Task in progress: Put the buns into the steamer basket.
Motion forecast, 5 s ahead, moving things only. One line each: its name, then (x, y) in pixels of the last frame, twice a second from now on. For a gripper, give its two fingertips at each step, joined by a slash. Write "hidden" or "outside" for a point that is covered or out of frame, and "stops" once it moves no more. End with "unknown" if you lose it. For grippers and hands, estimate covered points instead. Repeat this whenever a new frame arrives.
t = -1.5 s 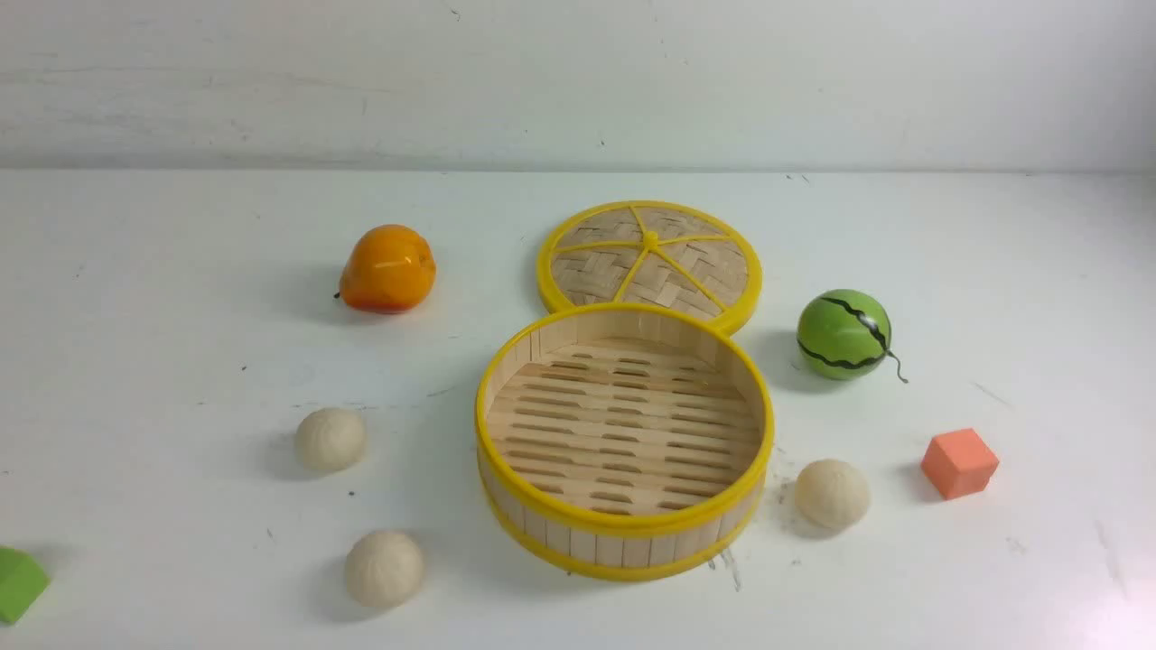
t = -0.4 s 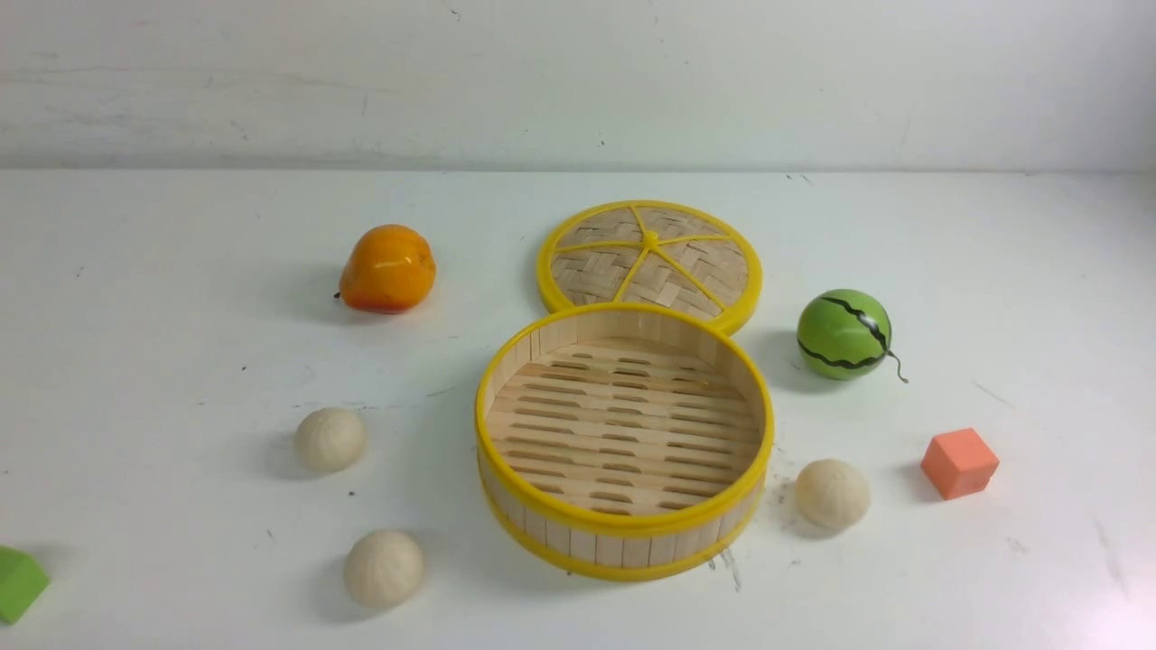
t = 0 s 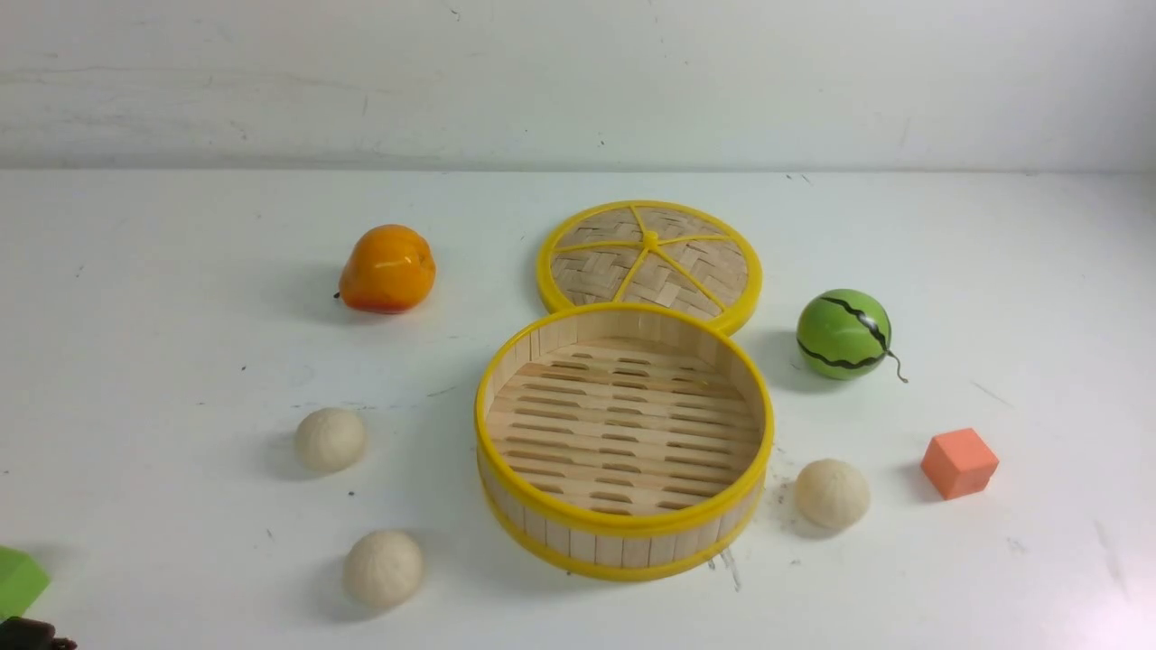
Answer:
white bun: (331, 439) (331, 439) (331, 439) (331, 439) (330, 438) (329, 437) (383, 415) (474, 379) (565, 343) (575, 378) (573, 404)
robot's left gripper: (16, 634)/(8, 619) outside outside (191, 361)/(202, 362) (302, 367)/(369, 372) (340, 416)/(393, 419) (332, 412)/(385, 416) (349, 371)/(350, 371) (587, 267)/(588, 267) (576, 388)/(610, 395) (532, 236)/(621, 252)

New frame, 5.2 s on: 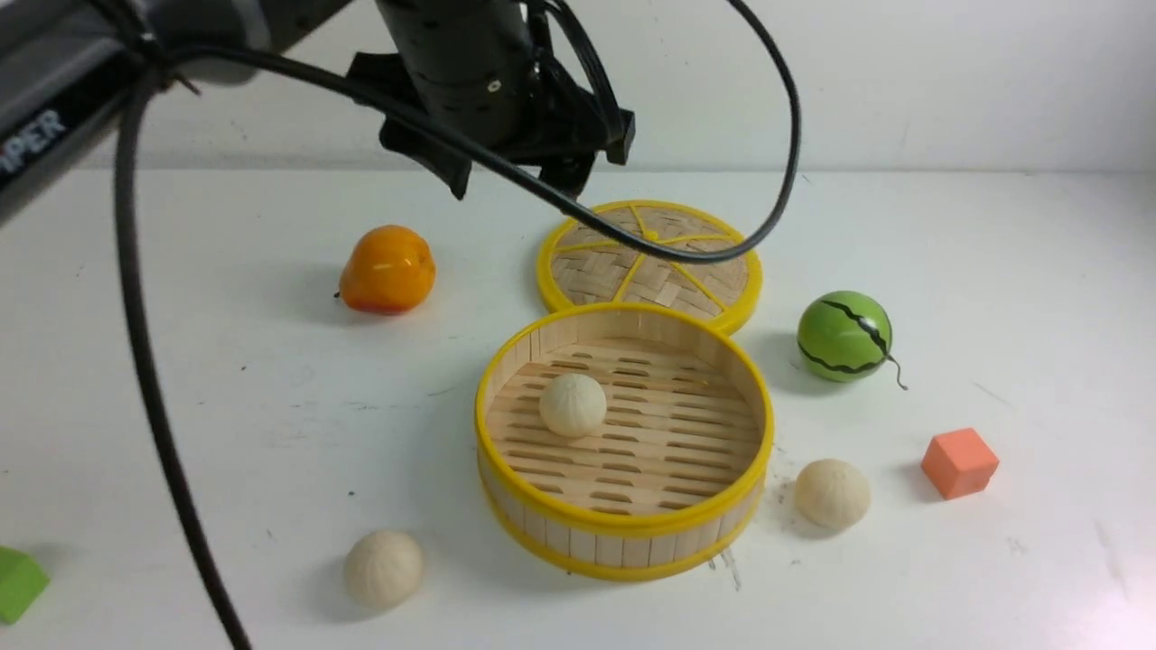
white bun: (385, 567) (385, 567) (385, 567) (396, 521) (478, 426) (620, 433) (628, 479) stops
green toy watermelon: (844, 336) (834, 351) (821, 365) (814, 368) (824, 364) (837, 353) stops
robot's left gripper: (497, 164)/(594, 180) (261, 385)/(365, 395) (327, 474)/(415, 477) (378, 544)/(439, 546) (494, 376)/(496, 377) (655, 428)/(663, 431) (627, 451)/(695, 469) (591, 212)/(684, 228) (346, 325)/(380, 335) outside outside

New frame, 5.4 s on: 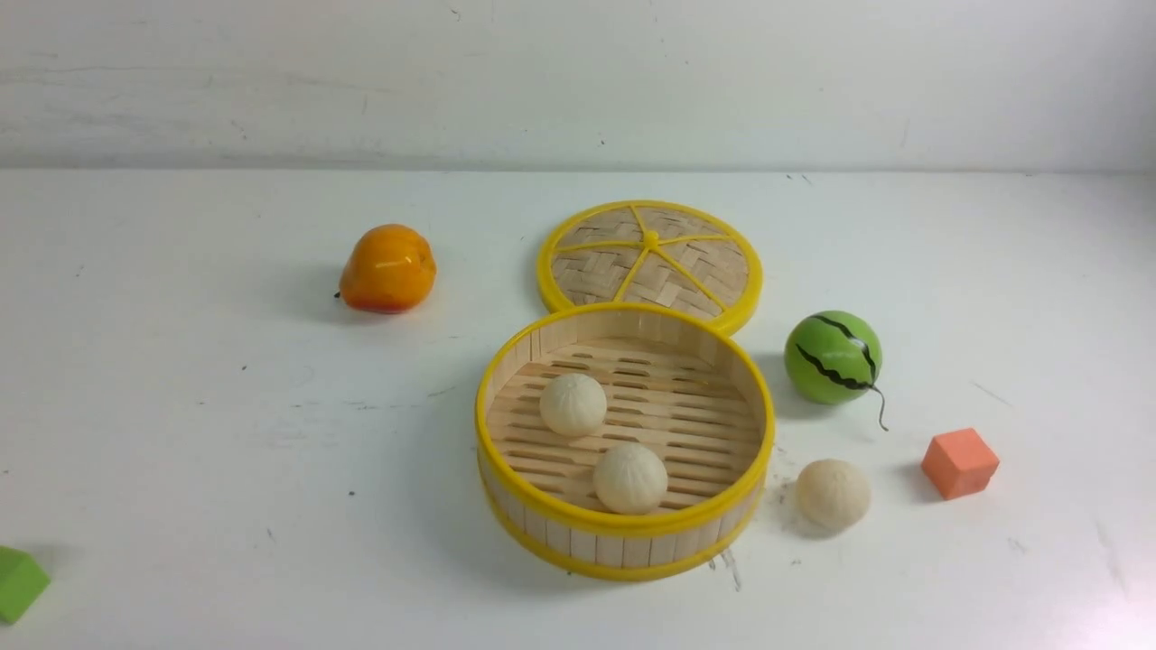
white bun: (831, 493) (831, 493) (831, 493) (763, 442) (695, 390) (656, 390) (660, 403) stops
robot's right gripper: outside (933, 474)/(946, 465) (810, 495)/(873, 467) (819, 486)/(846, 476) (774, 299)/(779, 297) (646, 401)/(659, 396) (637, 359)/(706, 338) (838, 300)/(855, 293) (993, 431)/(993, 431) (1015, 428)/(1015, 428) outside

